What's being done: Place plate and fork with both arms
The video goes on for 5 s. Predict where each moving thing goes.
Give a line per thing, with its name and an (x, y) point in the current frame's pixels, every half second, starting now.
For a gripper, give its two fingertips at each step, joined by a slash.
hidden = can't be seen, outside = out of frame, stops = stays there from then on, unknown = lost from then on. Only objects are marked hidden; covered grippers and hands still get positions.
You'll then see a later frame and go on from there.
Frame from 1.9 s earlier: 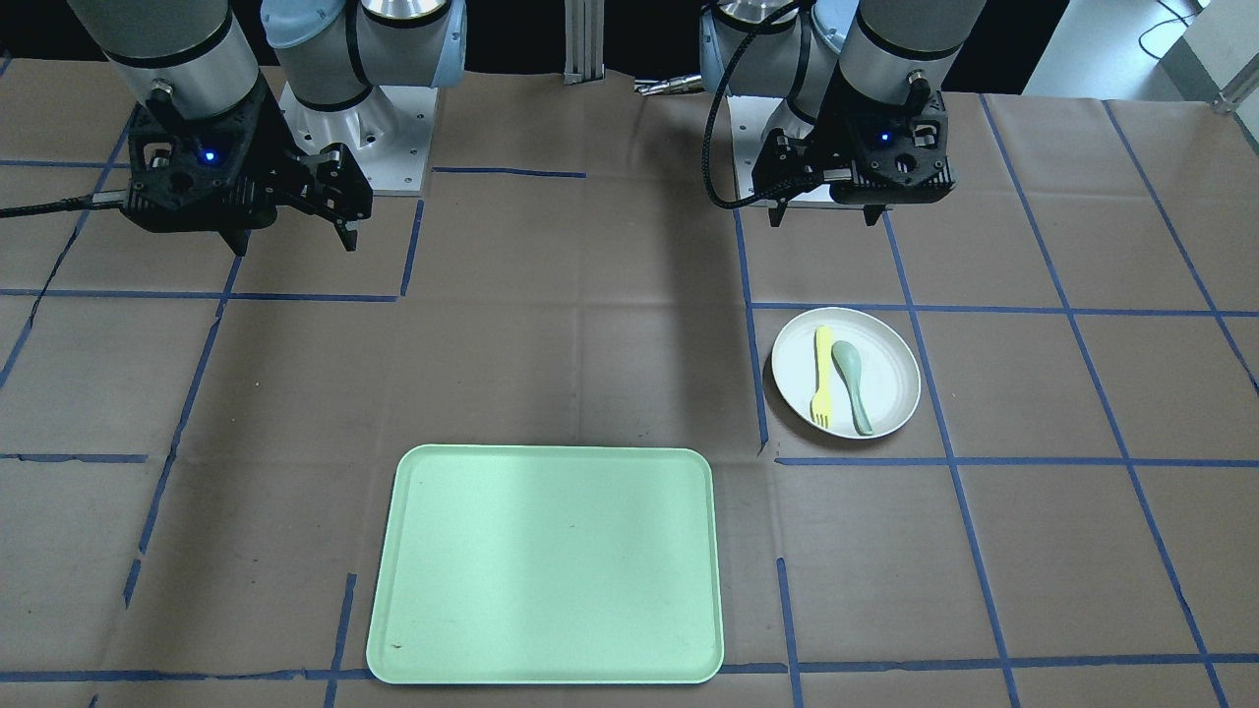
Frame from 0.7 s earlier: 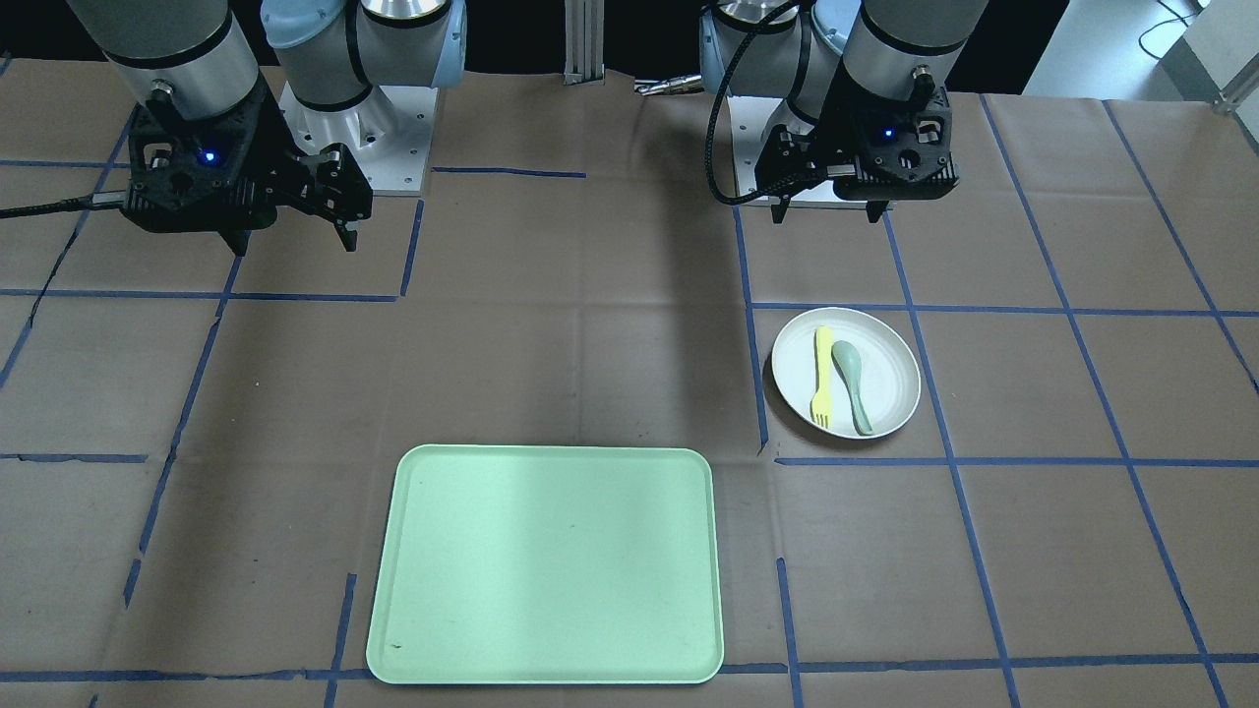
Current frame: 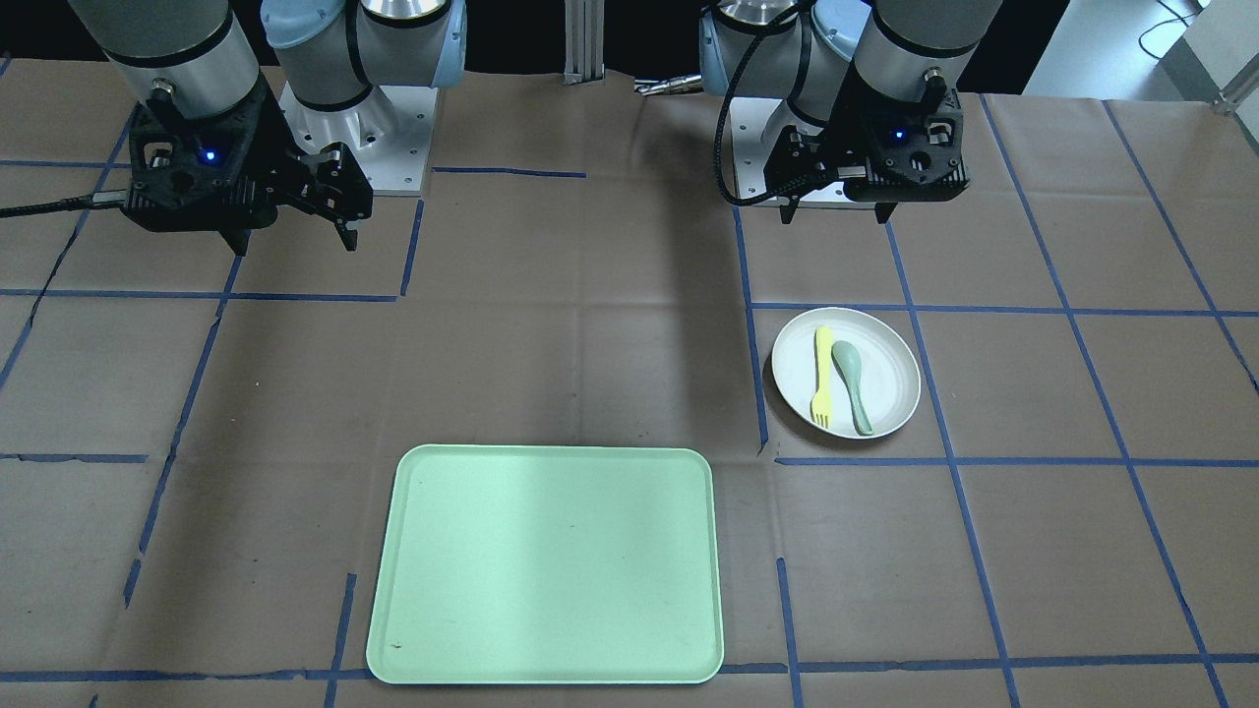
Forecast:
robot's left gripper: (875, 218)/(789, 217) (887, 219)/(800, 218) (899, 217)/(813, 217) (923, 211)/(841, 217) (949, 236)/(873, 240) (959, 270)/(891, 265) (976, 308)/(910, 304) (971, 346)/(910, 335) (962, 365)/(906, 353) (946, 373)/(894, 363) (935, 379)/(895, 371)

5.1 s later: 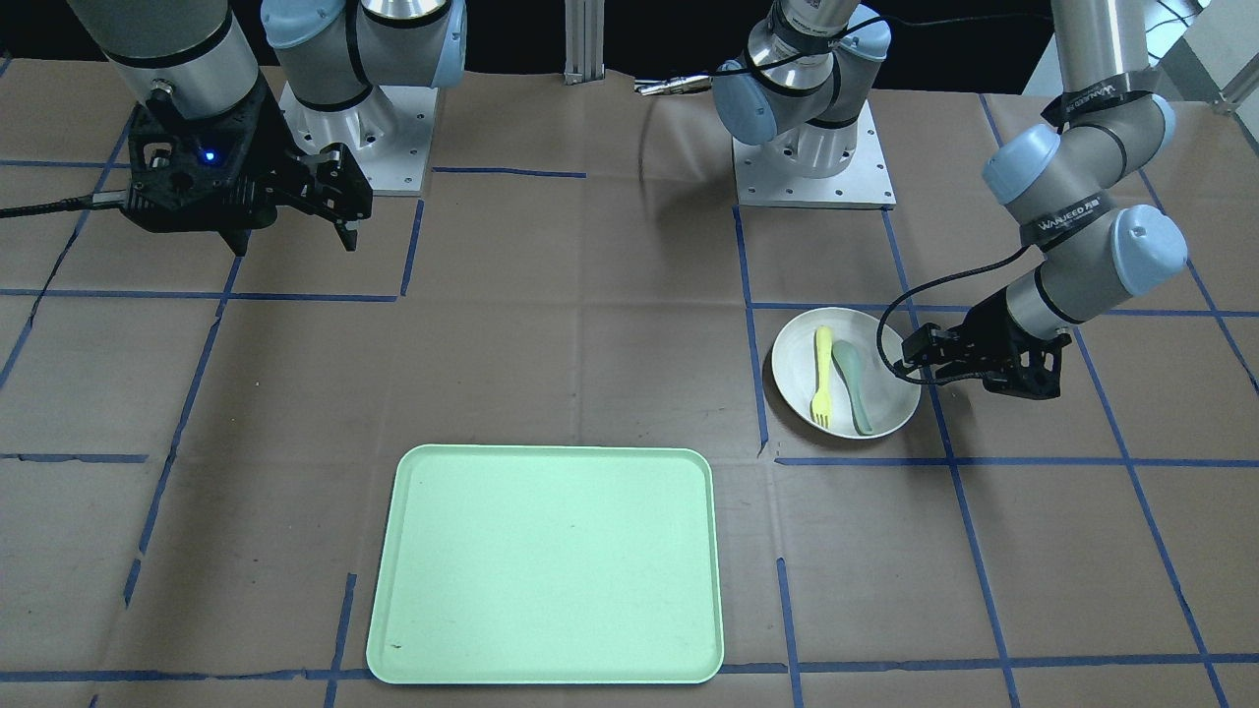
white round plate: (846, 374) (846, 374) (845, 374) (844, 374) (810, 399) (762, 435) (713, 471) (653, 512) (588, 555) (567, 566) (565, 566)
yellow plastic fork: (822, 378) (822, 378) (822, 378) (821, 378) (786, 403) (737, 440) (688, 476) (628, 517) (564, 559) (543, 570) (541, 570)
grey-green spoon: (852, 384) (852, 384) (851, 384) (850, 384) (817, 409) (770, 445) (723, 481) (664, 521) (599, 564) (579, 576) (576, 576)
robot's left gripper: (933, 379)/(895, 372) (922, 380)/(894, 374) (911, 378)/(900, 376) (906, 375)/(904, 375) (901, 378)/(899, 378) (870, 403)/(868, 403) (801, 460)/(798, 460) (719, 534)/(717, 534) (662, 560)/(660, 560) (648, 568)/(645, 567) (654, 566)/(637, 563)

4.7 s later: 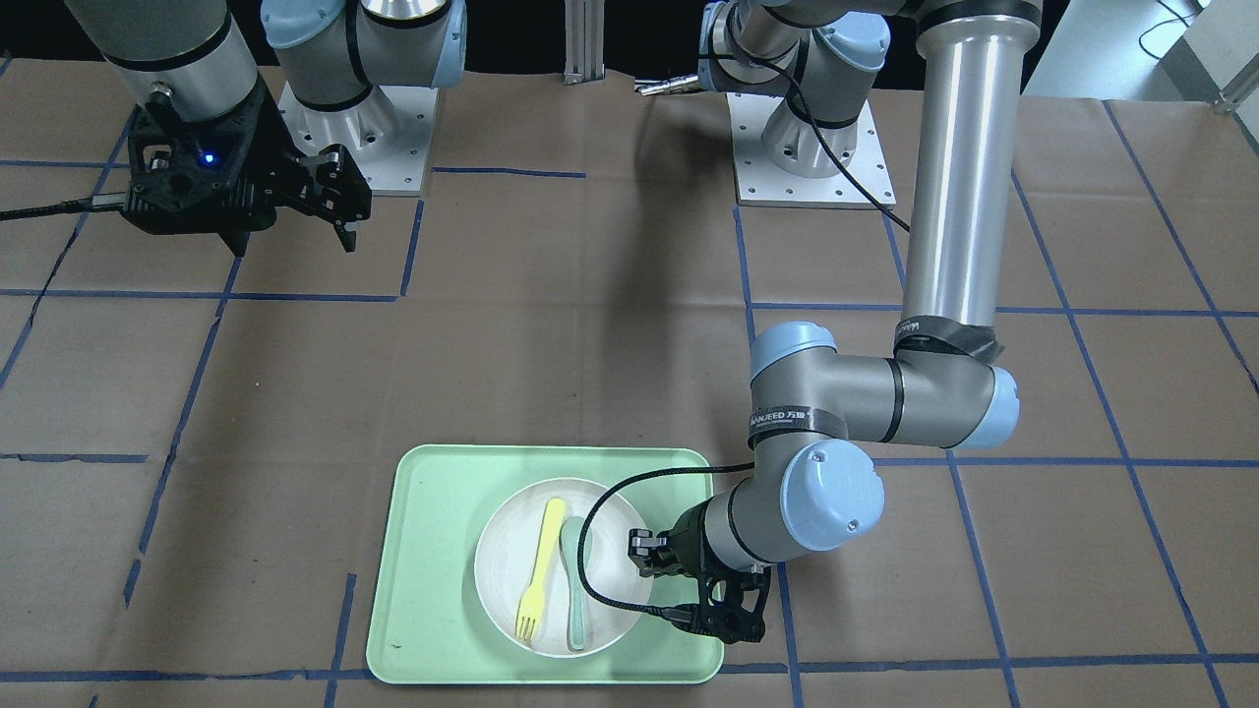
robot's left gripper: (646, 568)/(644, 567) (664, 565)/(628, 558) (716, 527)/(641, 515) (769, 384)/(684, 379) (821, 201)/(731, 197) (836, 191)/(746, 184) (839, 235)/(749, 214) (890, 242)/(803, 223) (911, 232)/(826, 230) (901, 236)/(815, 232) (887, 235)/(799, 228)
robot's right gripper: (349, 242)/(248, 245) (349, 242)/(248, 245) (349, 242)/(248, 245) (349, 243)/(248, 246) (340, 257)/(235, 258) (382, 306)/(278, 305) (470, 382)/(369, 379) (553, 455)/(460, 451) (572, 492)/(487, 486) (571, 517)/(496, 512) (564, 536)/(512, 530)

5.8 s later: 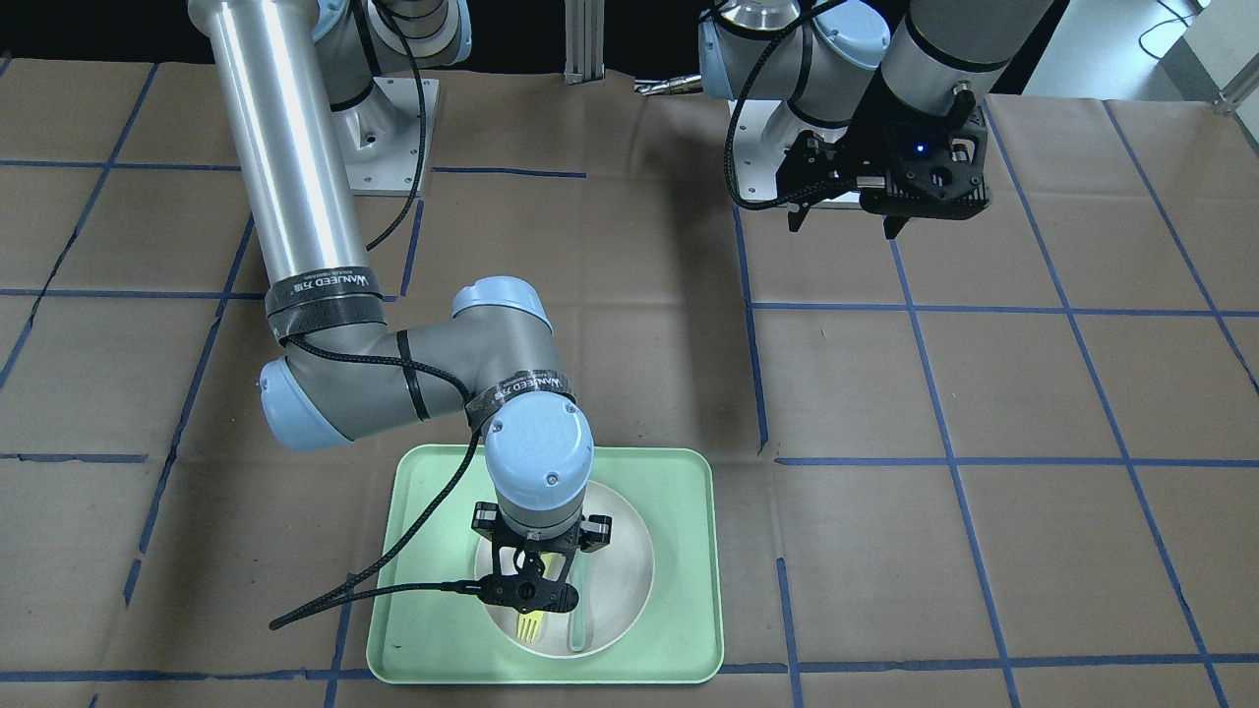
yellow plastic fork: (541, 570) (541, 570) (541, 571) (541, 572) (532, 569) (475, 548) (419, 528) (419, 542) (422, 558) stops
robot's right gripper: (562, 546)/(520, 541) (562, 557)/(522, 552) (556, 558)/(526, 554) (551, 557)/(536, 555) (550, 550)/(535, 548) (525, 515)/(508, 513) (438, 504)/(421, 503) (430, 529)/(415, 528) (435, 540)/(420, 539) (438, 548)/(405, 545) (436, 505)/(352, 501)

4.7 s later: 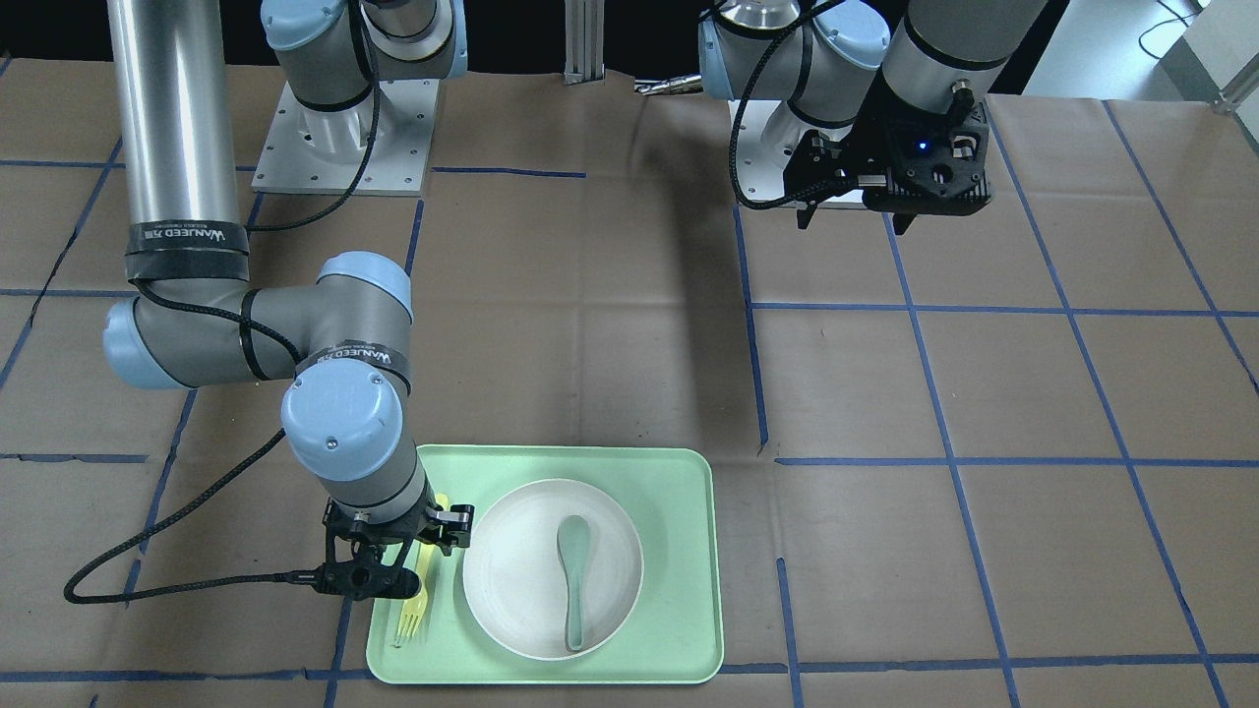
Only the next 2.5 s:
robot's right gripper: (443, 546)/(387, 541) (418, 469)/(330, 467) (361, 332)/(264, 330) (356, 227)/(258, 223) stops

